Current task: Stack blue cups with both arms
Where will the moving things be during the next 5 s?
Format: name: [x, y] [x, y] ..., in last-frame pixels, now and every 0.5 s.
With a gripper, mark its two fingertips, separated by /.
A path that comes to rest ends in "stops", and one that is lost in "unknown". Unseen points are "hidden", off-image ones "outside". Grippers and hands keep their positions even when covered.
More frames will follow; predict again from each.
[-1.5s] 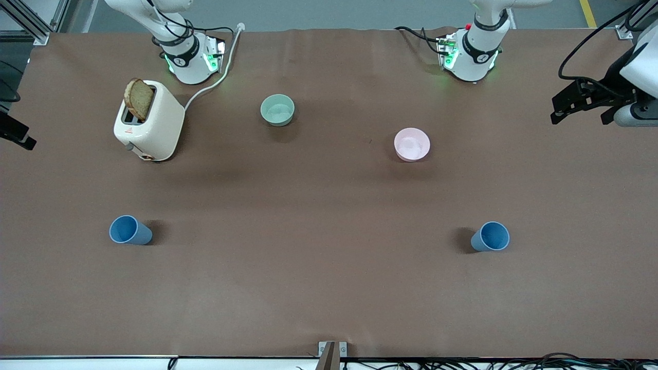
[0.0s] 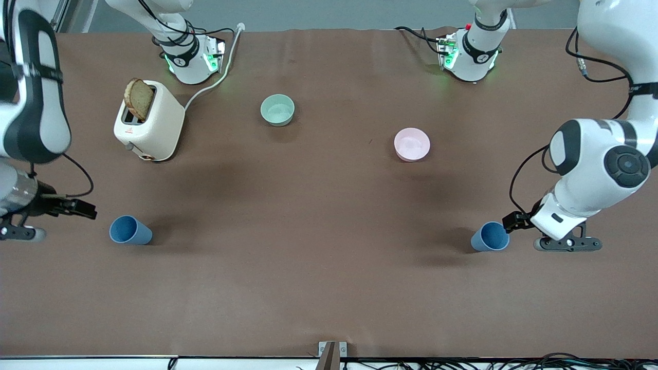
blue cup: [130, 230] [130, 230] [130, 230] [128, 231] [121, 235] [150, 236] [204, 229] [254, 209] [286, 196] [311, 186] [322, 182]
blue cup: [490, 237] [490, 237] [481, 236] [433, 231] [368, 207] [328, 193] [321, 191] stops
robot's left gripper: [509, 231]/[542, 231] [495, 232]/[515, 232] [496, 239]/[498, 239] [444, 232]/[445, 232] [366, 200]/[368, 200] [336, 191]/[338, 190] [326, 191]/[334, 188] [364, 205]/[396, 195] [500, 154]/[547, 152] [536, 125]/[584, 128] [540, 121]/[587, 125]
robot's right gripper: [58, 213]/[93, 216] [84, 228]/[114, 229] [98, 233]/[126, 234] [110, 233]/[123, 233] [109, 238]/[110, 238] [123, 237]/[124, 237] [200, 225]/[201, 225] [237, 210]/[238, 211] [294, 177]/[295, 177] [305, 179]/[306, 180] [311, 177]/[312, 177]

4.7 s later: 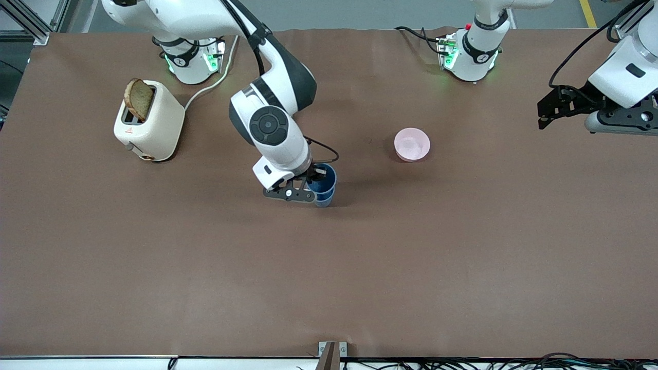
robot's right gripper: [308, 179]/[309, 179] [310, 177]/[311, 177] [310, 180]/[311, 180] [307, 182]/[309, 182] [292, 183]/[315, 186] [196, 190]/[230, 195] [79, 173]/[116, 180] outside/[35, 150] outside/[25, 135] outside/[30, 135] outside/[30, 136]

